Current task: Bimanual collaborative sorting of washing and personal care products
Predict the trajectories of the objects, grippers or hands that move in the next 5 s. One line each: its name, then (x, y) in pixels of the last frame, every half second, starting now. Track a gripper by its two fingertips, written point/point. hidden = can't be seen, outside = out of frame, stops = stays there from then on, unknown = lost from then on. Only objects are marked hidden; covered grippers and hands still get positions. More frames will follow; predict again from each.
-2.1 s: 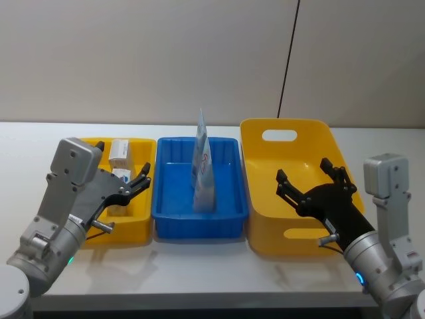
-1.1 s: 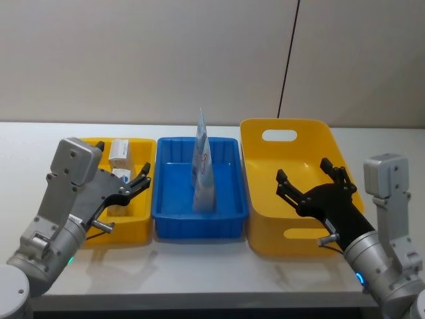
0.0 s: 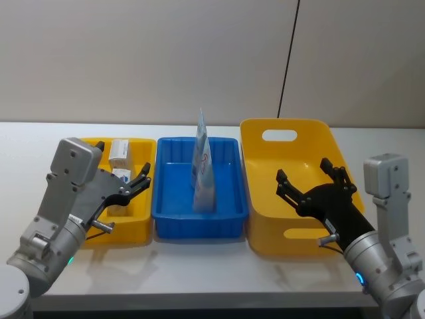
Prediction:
white soap box with blue logo: (120, 192) (120, 192) (120, 192) (120, 192) (120, 192) (119, 192) (119, 192) (118, 191) (118, 185) (119, 175) (119, 166)
robot's left gripper: (103, 144)/(146, 166) (109, 150)/(150, 172) (112, 163)/(151, 183) (102, 166)/(141, 187) (96, 170)/(134, 188) (93, 175)/(131, 191) (94, 177)/(132, 192) (101, 176)/(133, 189) (110, 179)/(126, 185) (112, 174)/(125, 179) (115, 150)/(128, 158)

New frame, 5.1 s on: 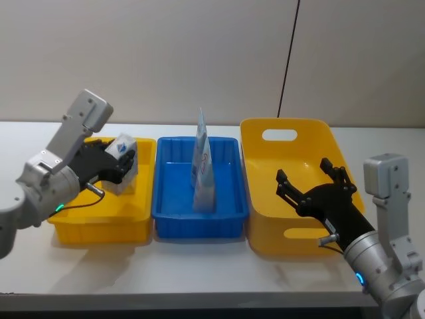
white soap box with blue logo: (120, 164) (131, 142) (148, 146) (169, 178) (189, 216) (196, 241) (199, 244) stops
robot's left gripper: (116, 145)/(129, 153) (127, 121)/(140, 133) (147, 120)/(157, 135) (173, 144)/(180, 162) (195, 190)/(197, 210) (202, 215)/(203, 236) (205, 218)/(206, 238) stops
robot's right gripper: (280, 172)/(323, 159) (280, 172)/(323, 159) (280, 172)/(323, 159) (280, 172)/(323, 159) (280, 172)/(323, 159) (280, 172)/(323, 159) (280, 172)/(323, 159) (274, 171)/(315, 156) (266, 178)/(303, 156) (262, 199)/(291, 168) (259, 238)/(276, 195)

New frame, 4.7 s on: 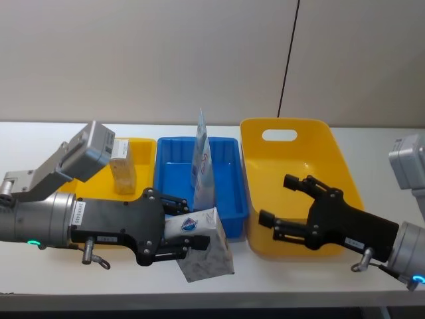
robot's right gripper: (261, 213)/(286, 177) (257, 258)/(270, 210) (245, 312)/(245, 250) outside/(223, 266) (247, 316)/(241, 249) (249, 287)/(247, 225) (238, 267)/(241, 210) (224, 277)/(227, 221) (208, 269)/(214, 216) (195, 266)/(202, 222) (194, 256)/(197, 234)

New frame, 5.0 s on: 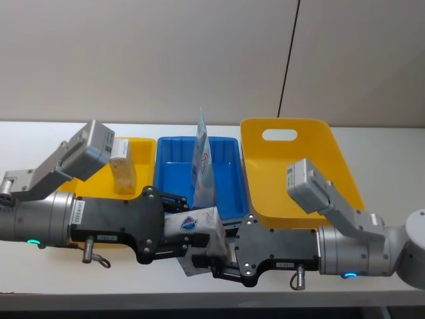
white soap box with blue logo: (198, 241) (200, 236) (219, 232) (254, 212) (293, 180) (320, 152) (330, 137) (323, 139) (307, 150) (283, 187) (277, 213)
robot's left gripper: (206, 218)/(207, 239) (207, 210)/(209, 250) (206, 203)/(208, 258) (205, 202)/(207, 256) (200, 184)/(208, 236) (184, 162)/(202, 208) (170, 151)/(194, 195) (166, 148)/(191, 191) stops
robot's right gripper: (194, 256)/(197, 234) (195, 252)/(198, 233) (212, 246)/(216, 228) (250, 234)/(255, 218) (286, 196)/(294, 182) (309, 160)/(321, 149) (320, 143)/(335, 135) (313, 147)/(329, 142) (299, 151)/(314, 148) (288, 151)/(312, 147) (277, 153)/(320, 147)

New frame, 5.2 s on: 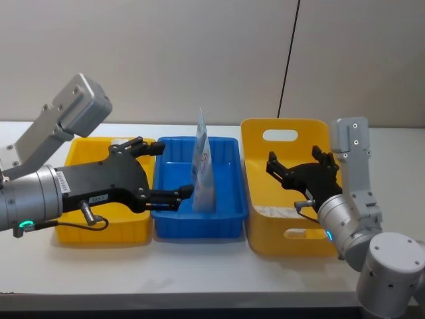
white and light blue tube: (205, 178) (205, 178) (205, 178) (205, 178) (205, 178) (205, 178) (205, 178) (206, 178) (210, 173) (222, 146) (248, 96)
robot's right gripper: (273, 154)/(315, 147) (240, 157)/(280, 147) (192, 162)/(231, 150) (183, 160)/(223, 150) (189, 156)/(230, 147) (190, 158)/(230, 149) (196, 161)/(230, 152) (206, 159)/(222, 155) (214, 157)/(215, 157) (215, 126)/(217, 126) (252, 68)/(254, 68)

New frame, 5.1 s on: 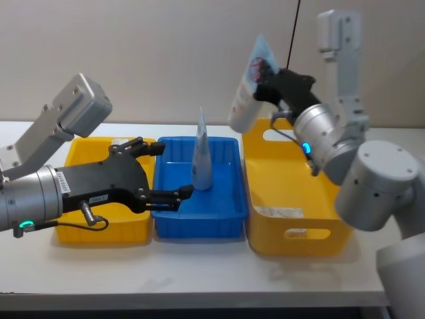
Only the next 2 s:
white and light blue tube: (253, 86) (288, 91) (283, 134) (267, 178) (266, 176)
robot's right gripper: (265, 61)/(267, 61) (300, 67)/(301, 67) (304, 86)/(309, 85) (295, 91)/(319, 88) (269, 102)/(311, 94)

